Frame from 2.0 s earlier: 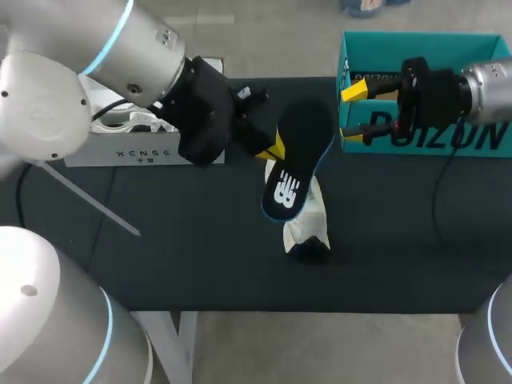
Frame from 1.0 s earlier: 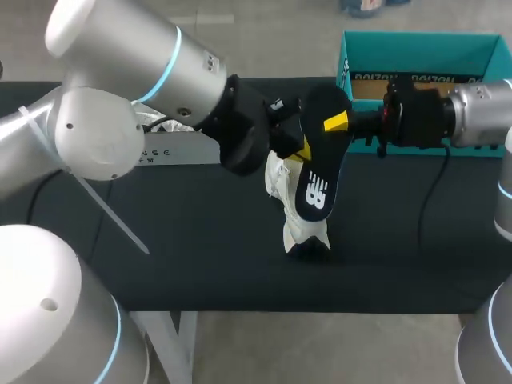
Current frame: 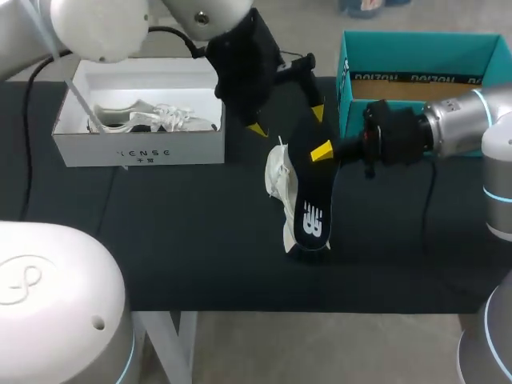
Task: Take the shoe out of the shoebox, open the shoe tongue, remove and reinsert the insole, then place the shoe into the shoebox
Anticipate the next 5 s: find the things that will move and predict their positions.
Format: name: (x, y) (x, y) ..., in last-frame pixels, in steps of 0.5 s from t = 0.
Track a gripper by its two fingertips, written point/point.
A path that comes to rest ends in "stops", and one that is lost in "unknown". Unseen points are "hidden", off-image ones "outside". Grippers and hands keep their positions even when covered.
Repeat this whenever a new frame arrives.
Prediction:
black insole with white logo: (313, 182) (307, 184) (304, 183) (302, 183) (302, 183) (305, 180) (316, 170) (322, 161) (322, 152) (322, 142) (320, 138)
robot's left gripper: (317, 117)/(268, 131) (313, 93)/(261, 100) (319, 86)/(265, 86) (325, 85)/(271, 85) (325, 87)/(270, 87) (333, 77)/(278, 84) (305, 64)/(255, 80) (285, 64)/(246, 95) (289, 63)/(259, 98) (301, 79)/(280, 114) (309, 93)/(294, 125)
robot's right gripper: (312, 159)/(312, 160) (308, 161)/(308, 163) (304, 159)/(304, 161) (302, 159)/(303, 160) (303, 160)/(303, 162) (304, 157)/(304, 159) (319, 146)/(319, 148) (327, 138)/(327, 140) (326, 123)/(326, 125) (326, 116)/(325, 118) (321, 113)/(320, 116)

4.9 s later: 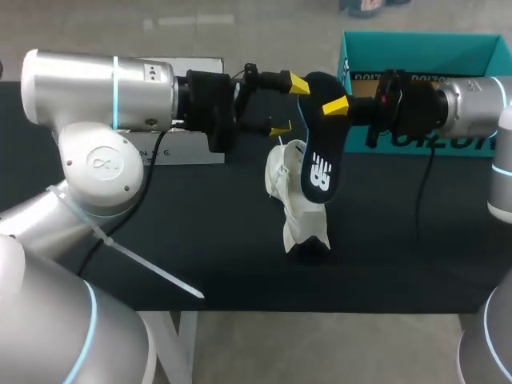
black insole with white logo: (322, 137) (316, 142) (316, 141) (310, 147) (304, 150) (306, 158) (301, 174) (296, 184) (294, 189) (303, 199) (315, 213)
robot's left gripper: (307, 91)/(291, 124) (310, 104)/(303, 119) (311, 109)/(309, 114) (307, 117)/(306, 119) (293, 118)/(292, 120) (298, 124)/(297, 127) (287, 148)/(286, 150) (280, 161)/(279, 163) (279, 161)/(278, 164) (283, 171)/(282, 174) (301, 191)/(300, 193)
robot's right gripper: (323, 111)/(323, 114) (316, 116)/(316, 119) (315, 115)/(315, 118) (319, 112)/(317, 124) (344, 114)/(349, 148) (353, 132)/(367, 163) (418, 128)/(435, 156) (445, 122)/(463, 150) stops

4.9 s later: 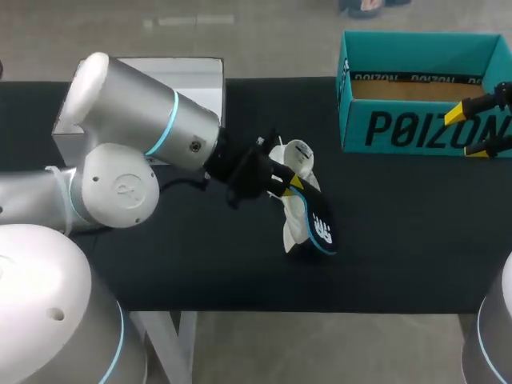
black insole with white logo: (314, 213) (318, 212) (315, 214) (312, 220) (310, 215) (309, 212) (309, 210) (309, 208) (307, 204) (306, 203) (305, 200)
robot's left gripper: (298, 189)/(297, 191) (308, 192)/(306, 194) (307, 192)/(306, 195) (301, 206)/(300, 208) (298, 202)/(297, 204) (297, 196)/(296, 198) (309, 190)/(297, 209) (300, 202)/(298, 205) (297, 197)/(296, 198) (302, 196)/(299, 201) (301, 205)/(300, 206)

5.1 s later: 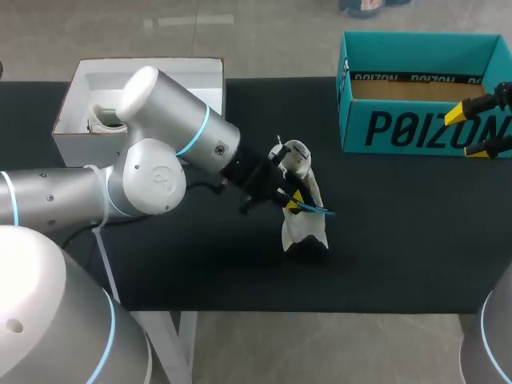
robot's left gripper: (300, 205)/(299, 206) (301, 197)/(300, 198) (307, 203)/(305, 206) (302, 201)/(301, 202) (307, 199)/(302, 206) (300, 208)/(299, 209) (305, 204)/(302, 208) (302, 204)/(294, 215) (303, 205)/(303, 206) (293, 200)/(293, 200) (295, 204)/(295, 204)

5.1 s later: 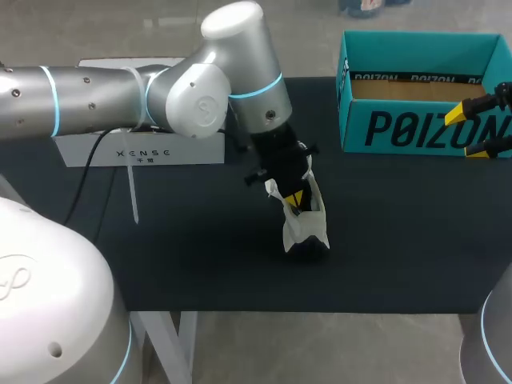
robot's left gripper: (295, 204)/(295, 204) (294, 209)/(294, 209) (294, 219)/(294, 219) (301, 226)/(301, 226) (305, 226)/(305, 226) (309, 223)/(309, 223) (295, 224)/(294, 224) (301, 220)/(301, 220) (295, 210)/(295, 210) (302, 203)/(301, 203) (304, 196)/(291, 198)

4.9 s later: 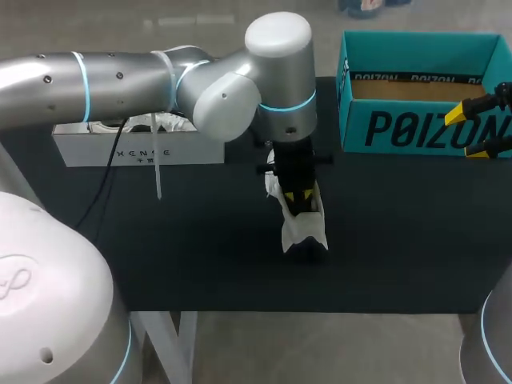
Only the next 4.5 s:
robot's left gripper: (302, 196)/(295, 197) (317, 191)/(282, 196) (317, 180)/(278, 186) (310, 145)/(273, 156) (298, 147)/(288, 150) (292, 171)/(292, 171) (298, 178)/(298, 178) (302, 170)/(302, 170) (301, 177)/(301, 177) (308, 192)/(306, 199)

